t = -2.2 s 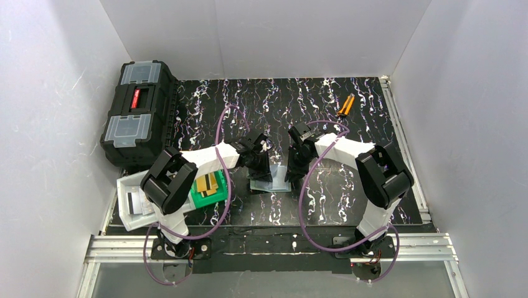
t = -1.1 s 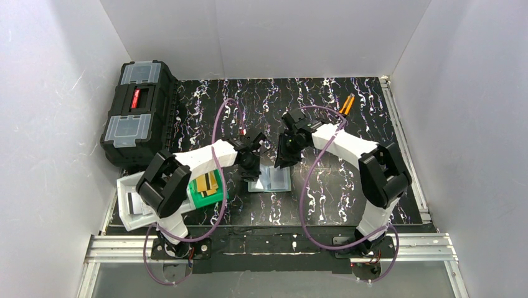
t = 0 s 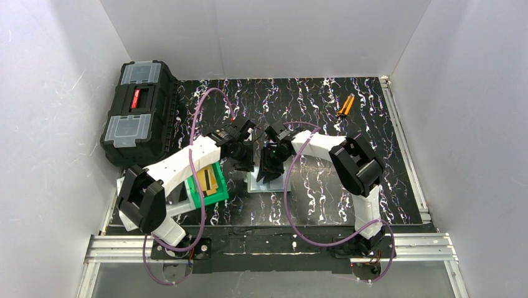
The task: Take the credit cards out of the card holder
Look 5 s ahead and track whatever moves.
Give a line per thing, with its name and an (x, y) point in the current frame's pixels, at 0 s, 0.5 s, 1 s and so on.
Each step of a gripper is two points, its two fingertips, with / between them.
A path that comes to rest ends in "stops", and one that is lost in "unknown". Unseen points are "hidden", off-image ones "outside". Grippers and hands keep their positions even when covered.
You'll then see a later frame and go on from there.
robot's left gripper: (251, 169)/(253, 169) (263, 164)/(265, 163) (272, 170)/(283, 171) (271, 176)/(282, 179) (274, 179)/(277, 179) (270, 178)/(270, 178) (270, 180)/(270, 180) (271, 180)/(271, 180) (265, 178)/(270, 178) (259, 179)/(262, 178) (253, 174)/(256, 174)
robot's right gripper: (257, 180)/(263, 182) (263, 166)/(269, 168) (297, 174)/(304, 178) (300, 172)/(307, 175) (300, 173)/(306, 177) (287, 174)/(294, 176) (275, 174)/(282, 177) (274, 176)/(276, 177) (284, 177)/(284, 177) (285, 176)/(285, 176) (263, 180)/(268, 182)

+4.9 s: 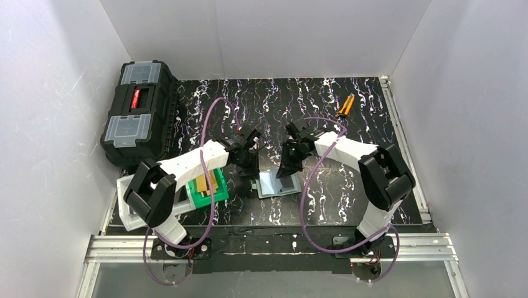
black credit card: (287, 181) (286, 181) (286, 182) (285, 182) (285, 182) (285, 182) (284, 182) (281, 183) (280, 183) stops
robot's left gripper: (256, 178)/(259, 177) (252, 174)/(255, 174) (253, 172)/(257, 172) (267, 164)/(272, 163) (276, 175)/(281, 174) (275, 180)/(279, 179) (276, 181)/(278, 180) (274, 181)/(276, 180) stops
robot's right gripper: (277, 177)/(277, 177) (259, 179)/(269, 182) (254, 178)/(270, 184) (274, 163)/(287, 168) (287, 180)/(294, 182) (289, 183)/(294, 185) (288, 186)/(291, 187) stops

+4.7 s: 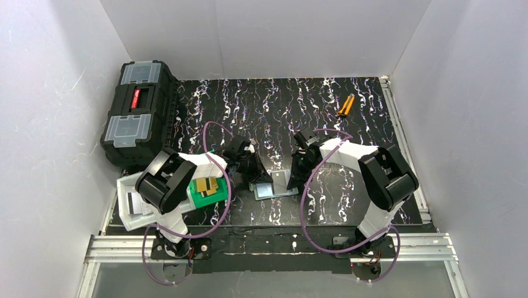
black credit card: (280, 183) (273, 183) (268, 183) (270, 183) (278, 184) (268, 184) (252, 183) (241, 171) (174, 184) (173, 189) (173, 189)
robot's left gripper: (272, 180)/(272, 180) (267, 180)/(267, 180) (265, 178)/(267, 177) (266, 179)/(269, 178) (271, 180)/(271, 180) (260, 178)/(260, 178) (250, 174)/(250, 174) (229, 161)/(229, 161) (178, 173)/(178, 173) (171, 180)/(171, 180) (165, 181)/(182, 178)
robot's right gripper: (288, 188)/(288, 188) (288, 188)/(289, 188) (288, 188)/(289, 188) (288, 188)/(288, 188) (288, 188)/(288, 188) (288, 188)/(288, 188) (287, 187)/(289, 187) (278, 166)/(292, 170) stops

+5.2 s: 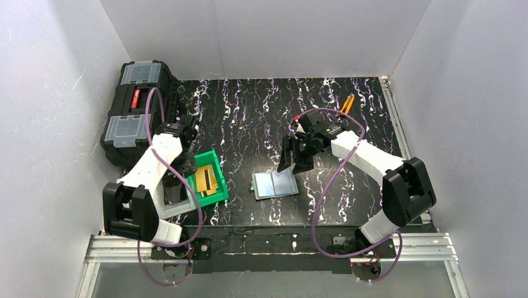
robot's left gripper: (165, 180)/(182, 178) (222, 156)/(237, 154) (273, 178)/(284, 180) (277, 181)/(287, 184) (280, 185)/(284, 186) (276, 184)/(276, 184) (275, 181)/(275, 181) (276, 181)/(276, 181) (276, 181)/(276, 181) (276, 181)/(276, 181) (266, 177)/(275, 178)
robot's right gripper: (278, 170)/(292, 172) (294, 168)/(309, 173) (310, 168)/(324, 177) (310, 170)/(324, 179) (309, 170)/(323, 179) (303, 176)/(314, 182) (284, 180)/(292, 183) (280, 183)/(285, 185) (279, 183)/(281, 184) (279, 183)/(280, 183) (290, 187)/(290, 187)

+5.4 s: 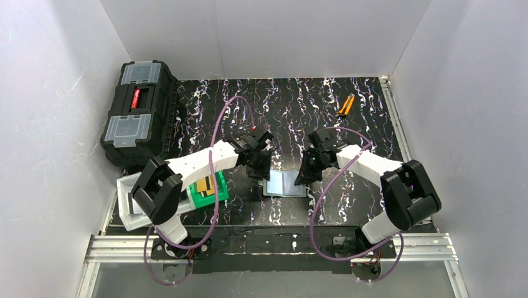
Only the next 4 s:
robot's left gripper: (265, 178)/(269, 178) (266, 184)/(266, 184) (257, 182)/(258, 182) (252, 175)/(252, 175) (270, 171)/(274, 171) (282, 177)/(286, 177) (281, 181)/(285, 180) stops
robot's right gripper: (295, 183)/(295, 183) (283, 182)/(286, 182) (270, 178)/(280, 181) (262, 179)/(278, 184) (281, 170)/(294, 174) (294, 182)/(298, 183) (296, 184)/(298, 185) (292, 186)/(294, 187) (290, 187)/(292, 188)

